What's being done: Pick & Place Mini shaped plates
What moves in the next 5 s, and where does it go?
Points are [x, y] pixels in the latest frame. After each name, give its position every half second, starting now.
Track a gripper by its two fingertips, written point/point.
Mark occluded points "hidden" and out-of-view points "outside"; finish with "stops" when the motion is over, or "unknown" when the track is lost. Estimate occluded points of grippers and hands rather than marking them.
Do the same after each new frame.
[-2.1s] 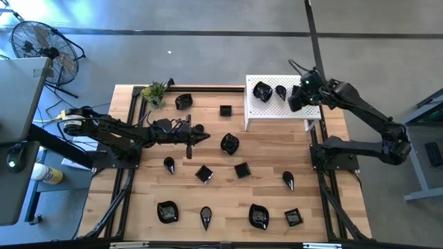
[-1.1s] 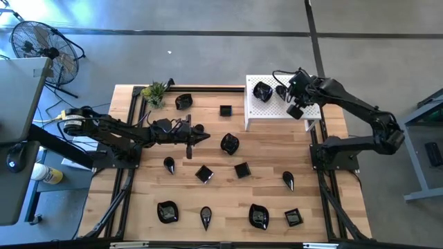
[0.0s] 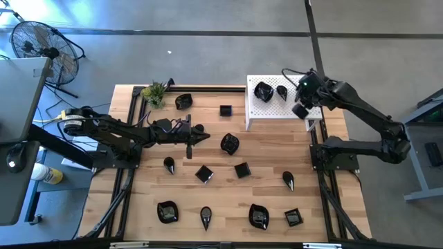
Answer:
robot's right gripper: [304, 99]/[306, 97] [301, 94]/[301, 94] [298, 94]/[298, 94] [296, 92]/[296, 92] [273, 124]/[273, 124] [260, 161]/[261, 158] [246, 177]/[245, 173] [245, 175]/[245, 173] [245, 172]/[245, 171] stops

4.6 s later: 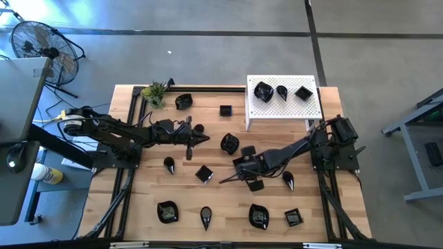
black square plate: [242, 170] hidden hidden hidden hidden [276, 133] hidden hidden hidden hidden hidden
robot's right gripper: [244, 170]/[244, 168] [244, 169]/[244, 168] [244, 167]/[243, 166] [244, 168]/[243, 165] [242, 167]/[242, 167] [259, 148]/[259, 148] [300, 103]/[300, 103] [302, 99]/[303, 98] stops

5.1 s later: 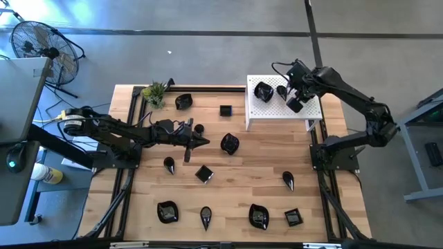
robot's right gripper: [303, 96]/[303, 95] [301, 97]/[305, 93] [289, 106]/[289, 105] [277, 133]/[277, 133] [282, 174]/[286, 170] [291, 184]/[297, 182] [292, 178]/[297, 176] [290, 178]/[292, 178] [276, 172]/[276, 172] [277, 170]/[279, 168] [277, 174]/[279, 171]

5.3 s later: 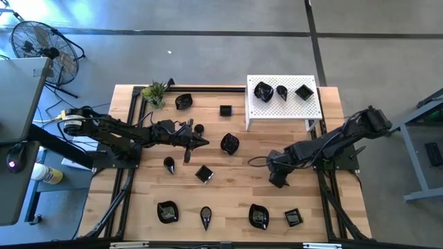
black teardrop plate: [281, 179] [272, 178] [267, 120] [276, 105] [283, 93] stops
robot's right gripper: [277, 175]/[278, 174] [268, 171]/[268, 171] [269, 111]/[269, 111] [286, 89]/[286, 89] [287, 90]/[287, 90] [287, 87]/[287, 87] [286, 88]/[286, 88] [284, 87]/[287, 87] [287, 83]/[289, 83] [271, 92]/[271, 92] [266, 122]/[266, 122]

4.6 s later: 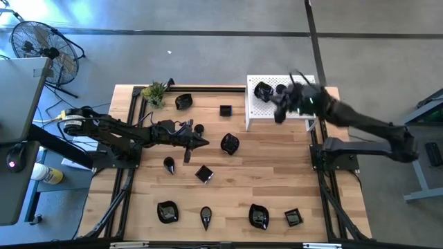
black leaf-shaped plate: [167, 212] [167, 212] [167, 212] [167, 212] [167, 213] [173, 207] [201, 176] [230, 145] [229, 135] stops
robot's left gripper: [209, 143]/[209, 143] [205, 148]/[205, 148] [184, 174]/[183, 178] [170, 198]/[168, 202] [173, 200]/[171, 204] [173, 205]/[173, 206] [202, 174]/[202, 174] [224, 140]/[224, 140] [222, 132]/[222, 132] [220, 127]/[220, 127] [221, 129]/[221, 129]
robot's right gripper: [268, 98]/[268, 98] [266, 126]/[266, 126] [267, 134]/[267, 134] [267, 136]/[267, 136] [267, 136]/[267, 136] [267, 136]/[267, 136] [267, 138]/[267, 138] [254, 149]/[255, 147] [243, 154]/[243, 148] [228, 151]/[228, 146] [229, 145]/[228, 141]

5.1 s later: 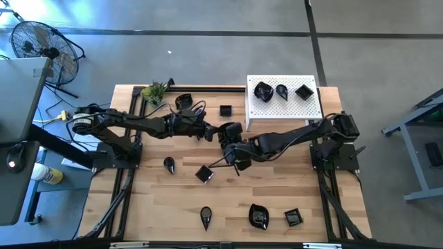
black leaf-shaped plate: [228, 132] [229, 134] [235, 132] [254, 108] [256, 113] [262, 156] [262, 164] [261, 165] stops
robot's left gripper: [221, 129]/[221, 129] [220, 134]/[220, 135] [214, 133]/[214, 136] [216, 136]/[216, 137] [216, 135]/[216, 136] [216, 135]/[216, 135] [217, 134]/[217, 135] [217, 129]/[217, 129] [211, 126]/[211, 126] stops
robot's right gripper: [229, 145]/[228, 141] [229, 144]/[229, 144] [239, 141]/[239, 141] [259, 113]/[259, 113] [262, 121]/[262, 121] [268, 162]/[268, 162] [267, 171]/[265, 169] [263, 174]/[263, 167] [266, 175]/[270, 174] [268, 173]/[271, 173] [268, 171]/[272, 172]

